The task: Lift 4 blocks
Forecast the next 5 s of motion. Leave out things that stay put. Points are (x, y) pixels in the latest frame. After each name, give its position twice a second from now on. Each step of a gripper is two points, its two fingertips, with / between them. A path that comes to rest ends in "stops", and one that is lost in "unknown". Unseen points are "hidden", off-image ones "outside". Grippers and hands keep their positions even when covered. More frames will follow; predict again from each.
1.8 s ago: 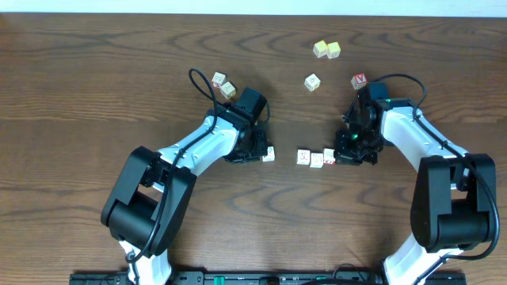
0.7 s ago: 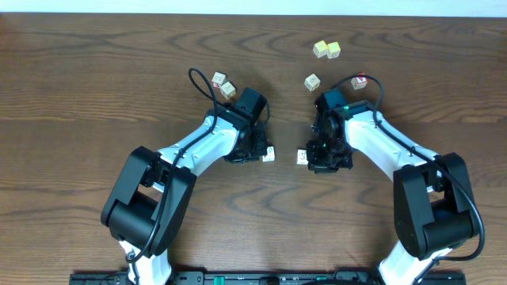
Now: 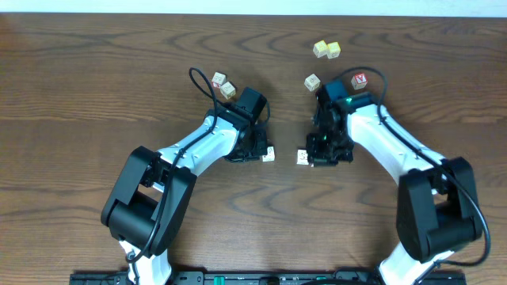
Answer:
white picture block: (269, 154) (272, 155) (279, 156) (286, 156) stops
robot's left gripper: (255, 153)/(256, 153) (263, 153)/(265, 153) (272, 156)/(274, 156) (278, 156)/(279, 156) (281, 152)/(282, 152) (283, 153)/(284, 153) (261, 143)/(262, 143) (250, 144)/(251, 144) stops
robot's right gripper: (315, 162)/(315, 162) (354, 143)/(354, 143) (350, 154)/(350, 154) (349, 153)/(349, 153) (349, 153)/(349, 153) (349, 154)/(349, 154) (349, 153)/(349, 153) (334, 171)/(334, 171) (346, 149)/(346, 149) (332, 151)/(332, 151) (334, 163)/(334, 163)

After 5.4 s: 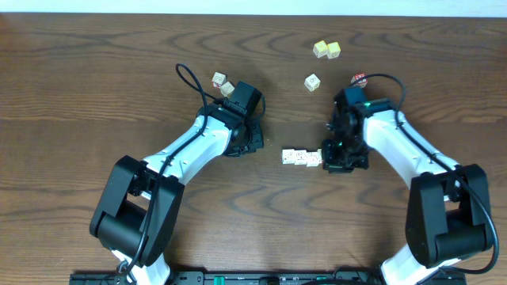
robot's right gripper: (329, 172)/(329, 172) (313, 178)/(313, 178) (311, 172)/(311, 172) (306, 172)/(306, 172) (298, 171)/(298, 171) (300, 167)/(300, 167) (306, 163)/(306, 163) (311, 170)/(311, 170) (312, 167)/(312, 167) (315, 175)/(315, 175) (333, 162)/(333, 162)

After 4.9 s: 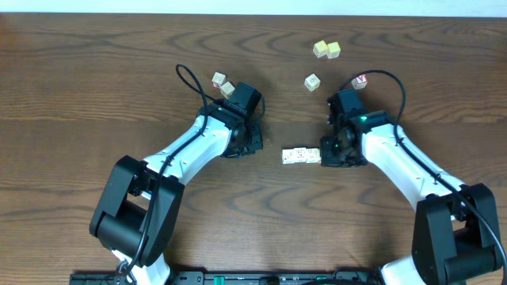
robot's left gripper: (249, 147)/(250, 146) (249, 147)/(250, 146) (249, 147)/(250, 146) (249, 146)/(250, 146) (249, 146)/(250, 146) (249, 146)/(250, 146) (249, 148)/(250, 147) (264, 156)/(266, 156) (274, 157)/(275, 157) (278, 159)/(279, 159) (278, 159)/(279, 159)
robot's right gripper: (333, 160)/(333, 160) (331, 168)/(331, 168) (326, 170)/(326, 170) (325, 167)/(325, 167) (325, 166)/(325, 166) (322, 166)/(322, 166) (345, 142)/(345, 142) (341, 154)/(341, 154) (335, 155)/(335, 155) (327, 155)/(327, 155) (328, 155)/(328, 155)

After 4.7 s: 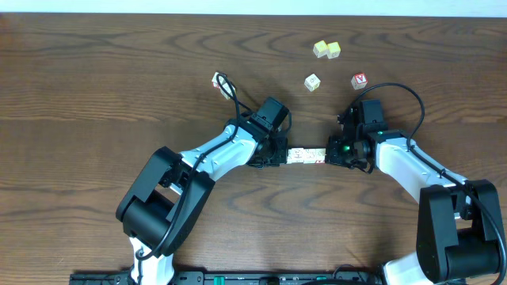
robot's left gripper: (278, 159)/(279, 159) (278, 159)/(279, 159) (277, 160)/(278, 160) (276, 159)/(277, 159) (275, 159)/(276, 159) (275, 156)/(277, 156) (275, 157)/(276, 157) (275, 154)/(276, 154) (276, 151)/(277, 151) stops

